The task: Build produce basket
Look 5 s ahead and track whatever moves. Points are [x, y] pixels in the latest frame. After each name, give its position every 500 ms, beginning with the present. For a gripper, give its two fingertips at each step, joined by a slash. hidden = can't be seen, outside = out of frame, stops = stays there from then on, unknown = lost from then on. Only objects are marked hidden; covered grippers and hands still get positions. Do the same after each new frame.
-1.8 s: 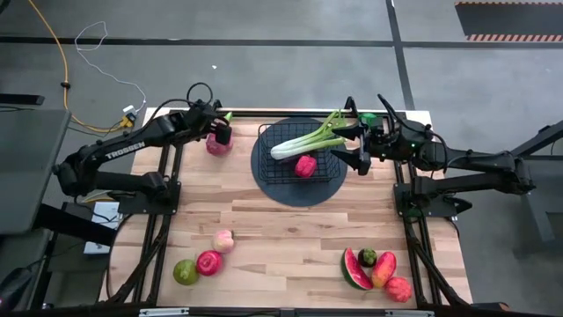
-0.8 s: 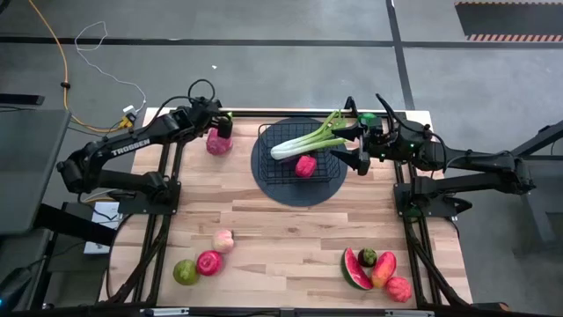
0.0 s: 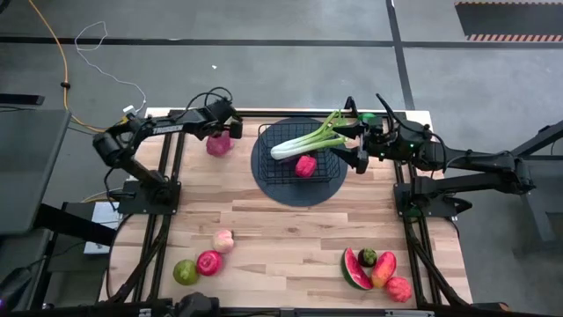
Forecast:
pink dragon fruit: [221, 137] [221, 139] [223, 120] [249, 117] [272, 134] [284, 152] [289, 163] [289, 163] [298, 166] [305, 167] [305, 167]
red bell pepper: [305, 166] [305, 166] [305, 166] [305, 166] [305, 166] [306, 166] [306, 167] [312, 164] [319, 158] stops
robot's left gripper: [213, 128]/[232, 130] [215, 137]/[233, 140] [215, 121]/[226, 123] [247, 102]/[255, 111] [297, 129]/[302, 142] [301, 149]/[305, 161] [297, 150]/[302, 164] [293, 143]/[301, 162] [286, 129]/[293, 150] [233, 129]/[236, 149] [221, 124]/[223, 143]
robot's right gripper: [330, 148]/[332, 130] [329, 148]/[332, 131] [329, 148]/[333, 130] [330, 143]/[333, 128] [333, 138]/[336, 121] [331, 141]/[334, 126] [331, 142]/[334, 127] [331, 142]/[334, 127] [331, 142]/[333, 128] [330, 143]/[333, 128] [329, 133]/[337, 121]

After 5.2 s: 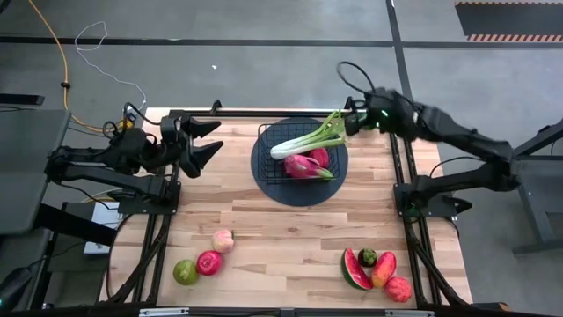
bright green lime: hidden [369, 122] [369, 122] [369, 122] [369, 122] [371, 106] [357, 105] [335, 125] [312, 142] [287, 151] [281, 155]
robot's right gripper: [344, 114]/[364, 105] [365, 122]/[382, 109] [366, 128]/[379, 113] [363, 130]/[375, 115] [362, 129]/[373, 117] [366, 119]/[377, 110] [353, 102]/[365, 93] [327, 141]/[330, 131] [316, 140]/[321, 129] [280, 157]/[288, 147] [274, 159]/[285, 156]

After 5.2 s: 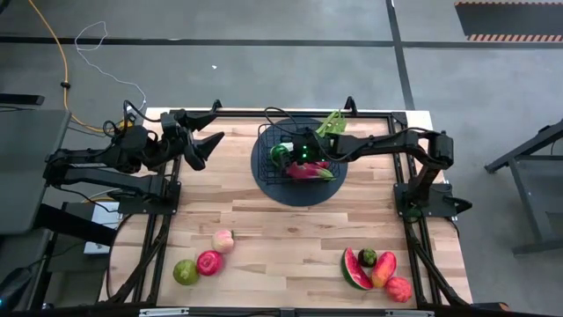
bright green lime: [281, 156] [277, 167] stops
robot's left gripper: [217, 114]/[224, 132] [217, 114]/[224, 132] [216, 113]/[224, 131] [218, 115]/[224, 134] [220, 119]/[226, 138] [225, 126]/[233, 144] [210, 217]/[219, 233] [173, 258]/[190, 271] [176, 263]/[194, 278] stops
robot's right gripper: [274, 159]/[285, 156] [272, 160]/[287, 154] [292, 153]/[304, 138] [329, 156]/[328, 141] [334, 159]/[335, 138] [333, 160]/[335, 139] [331, 162]/[333, 142] stops

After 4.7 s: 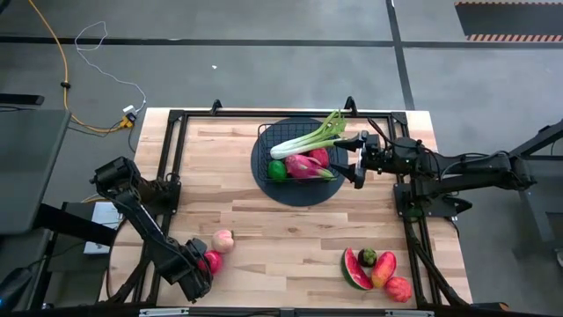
yellow-green pear: hidden hidden hidden [216, 190] [244, 160] [272, 129] [279, 139] [279, 146] [278, 147] [275, 149] [273, 150]
robot's left gripper: [177, 264]/[194, 278] [177, 264]/[192, 278] [179, 262]/[187, 279] [210, 186]/[217, 197] [250, 121]/[255, 138] [272, 118]/[278, 133] [275, 135]/[280, 150] [273, 136]/[278, 152] [272, 139]/[276, 156] [269, 129]/[275, 150] [277, 123]/[285, 146]

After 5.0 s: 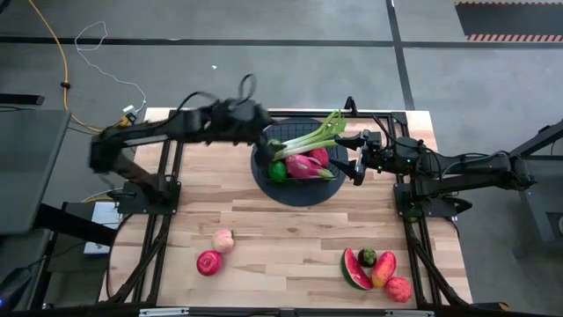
dark green artichoke: [368, 257] [368, 257] [368, 257] hidden hidden hidden hidden [351, 217] [316, 159] [318, 156] [321, 153]
robot's left gripper: [277, 123]/[285, 146] [254, 142]/[261, 163] [254, 143]/[260, 165] [253, 139]/[260, 160] [254, 140]/[260, 162] [254, 140]/[260, 162] [254, 140]/[260, 162] [254, 141]/[260, 164] stops
robot's right gripper: [330, 159]/[334, 141] [330, 157]/[334, 142] [335, 178]/[340, 165] [360, 251]/[376, 238] [361, 262]/[381, 250] [362, 266]/[379, 251] [366, 258]/[376, 248] [345, 221]/[351, 208] [309, 169]/[312, 156] [312, 163]/[312, 151] [311, 152]/[313, 141]

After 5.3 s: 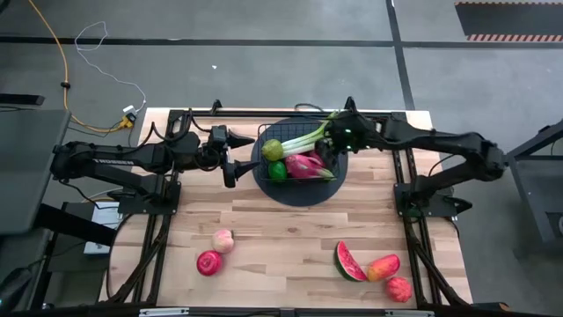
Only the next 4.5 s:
dark green artichoke: [323, 151] [322, 159] stops
robot's left gripper: [255, 141]/[260, 162] [255, 141]/[260, 162] [255, 141]/[260, 162] [255, 143]/[260, 163] [256, 145]/[260, 167] [253, 144]/[257, 165] [253, 143]/[257, 164] [240, 172]/[245, 190] [205, 228]/[222, 243] [208, 232]/[228, 244]
robot's right gripper: [315, 153]/[323, 143] [314, 160]/[320, 149] [316, 163]/[321, 149] [320, 166]/[326, 146] [317, 165]/[318, 148] [326, 157]/[323, 140] [325, 161]/[322, 141] [324, 164]/[322, 144] stops

